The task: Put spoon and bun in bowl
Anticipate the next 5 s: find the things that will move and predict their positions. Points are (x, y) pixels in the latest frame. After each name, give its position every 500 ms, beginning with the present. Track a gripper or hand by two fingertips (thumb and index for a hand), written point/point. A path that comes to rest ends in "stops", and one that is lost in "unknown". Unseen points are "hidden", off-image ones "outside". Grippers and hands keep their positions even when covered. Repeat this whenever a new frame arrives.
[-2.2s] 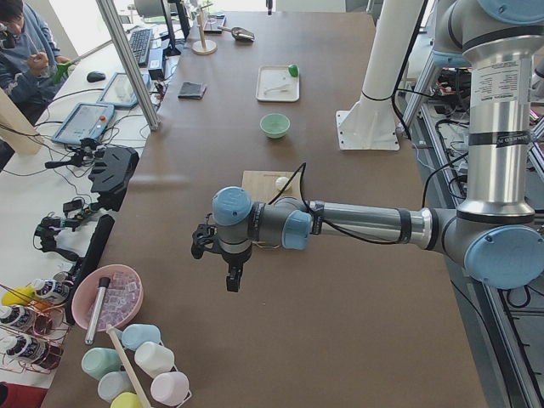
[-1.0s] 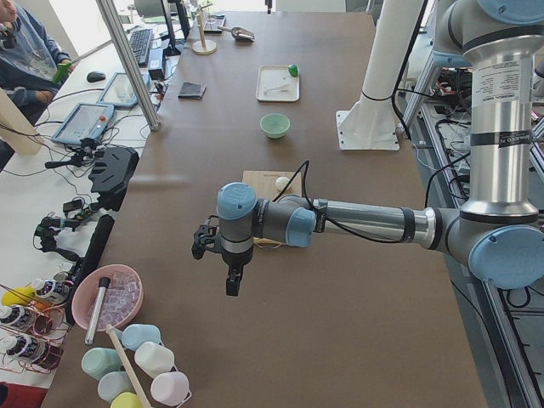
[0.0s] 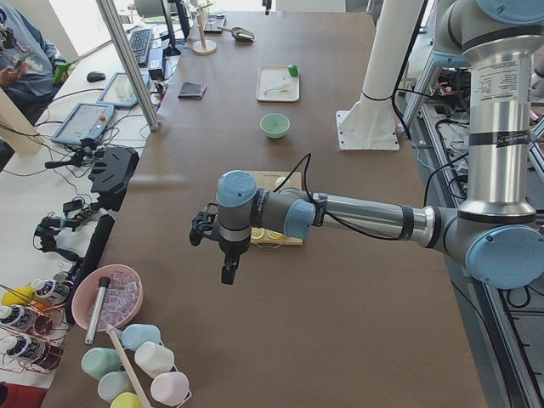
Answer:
white spoon: (279, 88) (279, 88) (279, 88) (279, 88) (279, 88) (279, 88) (279, 88) (279, 88) (273, 91) (269, 96) (270, 103)
human hand on the left: (18, 68)/(26, 63) (21, 65)/(29, 62) (23, 63)/(32, 60) (25, 61)/(34, 59) stops
human hand on the right: (60, 68)/(66, 71) (50, 61)/(54, 66) (40, 54)/(41, 60) (34, 51)/(34, 57) (33, 50)/(31, 56) (32, 50)/(29, 56) (34, 44)/(34, 48) (37, 33)/(41, 37) (36, 42)/(35, 48) (35, 47)/(30, 55) (34, 47)/(29, 54)
robot's left gripper: (230, 282)/(238, 255) (232, 272)/(240, 244) (233, 240)/(239, 215) (242, 202)/(246, 180) (246, 193)/(249, 173) (246, 194)/(250, 174) (246, 194)/(250, 174) (246, 194)/(250, 173) (246, 190)/(250, 170) (250, 187)/(253, 167) (267, 183)/(270, 163)
robot's right gripper: (267, 20)/(264, 13) (265, 21)/(262, 14) (262, 31)/(258, 25) (263, 56)/(261, 51) (272, 83)/(269, 76) (275, 93)/(272, 86) (276, 94)/(275, 92) (275, 94)/(275, 93) (269, 93)/(269, 92) (263, 101)/(265, 100) (270, 113)/(272, 112)

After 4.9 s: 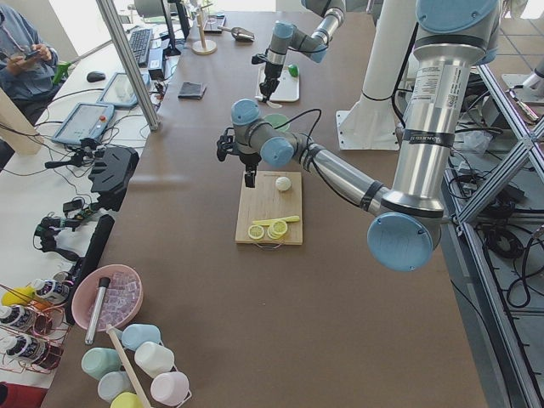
white spoon: (270, 103) hidden hidden (273, 122) stops
white round bun: (283, 184) (283, 184) (283, 184) (283, 184) (283, 184) (280, 163) (276, 137) (272, 121) (270, 129) stops
human hand on the left: (25, 58)/(35, 59) (26, 61)/(36, 61) (14, 73)/(21, 75) (11, 80)/(15, 84) (24, 76)/(28, 81) (28, 78)/(33, 84) (30, 83)/(35, 89) (36, 82)/(43, 89) (50, 71)/(63, 78) (55, 69)/(67, 75) (58, 69)/(69, 73)
human hand on the right: (34, 47)/(29, 54) (35, 47)/(30, 54) (44, 54)/(47, 59) (53, 61)/(63, 64) (58, 63)/(66, 66) (59, 67)/(67, 70) (60, 71)/(66, 74) (61, 72)/(67, 75) (62, 67)/(70, 69) stops
robot's left gripper: (262, 185)/(265, 165) (274, 184)/(278, 166) (280, 189)/(284, 173) (282, 189)/(286, 176) (284, 186)/(286, 179) (283, 173)/(284, 172) (278, 132)/(278, 131) (274, 112)/(274, 106) (268, 129)/(269, 110) (246, 173)/(254, 154) (216, 236)/(231, 215)
robot's right gripper: (268, 111)/(270, 110) (269, 115)/(272, 114) (264, 104)/(273, 102) (265, 96)/(275, 93) (265, 95)/(275, 92) (264, 93)/(274, 90) (265, 83)/(273, 79) (264, 77)/(272, 72) (263, 73)/(270, 68) (266, 59)/(271, 52) (269, 38)/(269, 30)

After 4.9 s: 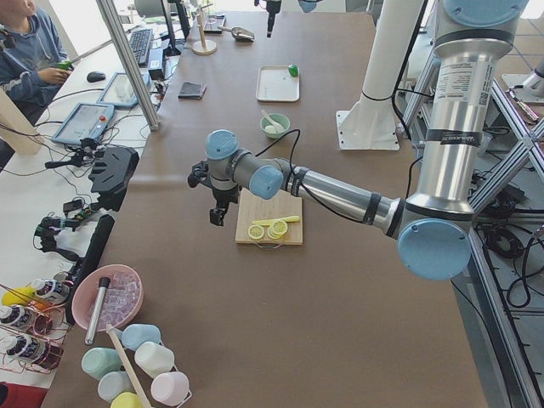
robot's left gripper: (221, 223)/(235, 203) (211, 259)/(227, 233) (216, 258)/(230, 231) (221, 257)/(235, 231) (222, 257)/(236, 230) (219, 261)/(233, 234) (214, 268)/(229, 241) (219, 276)/(228, 247) (232, 282)/(238, 252) (236, 275)/(237, 246) (237, 279)/(239, 249)
robot's right gripper: (269, 42)/(270, 35) (268, 24)/(267, 18) (268, 17)/(268, 12) (267, 17)/(267, 12) (265, 16)/(264, 11) (256, 17)/(256, 12) (248, 15)/(249, 10) (251, 14)/(252, 9) (253, 15)/(255, 9) stops

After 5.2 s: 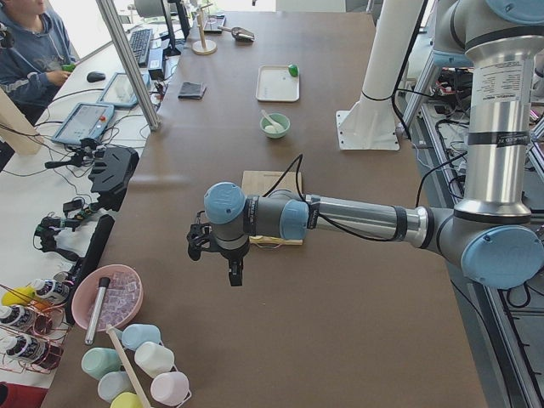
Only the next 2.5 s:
robot's left gripper: (240, 281)/(240, 251) (250, 284)/(249, 254) (253, 273)/(252, 243) (253, 273)/(252, 243) (253, 279)/(252, 249) (254, 285)/(252, 255)

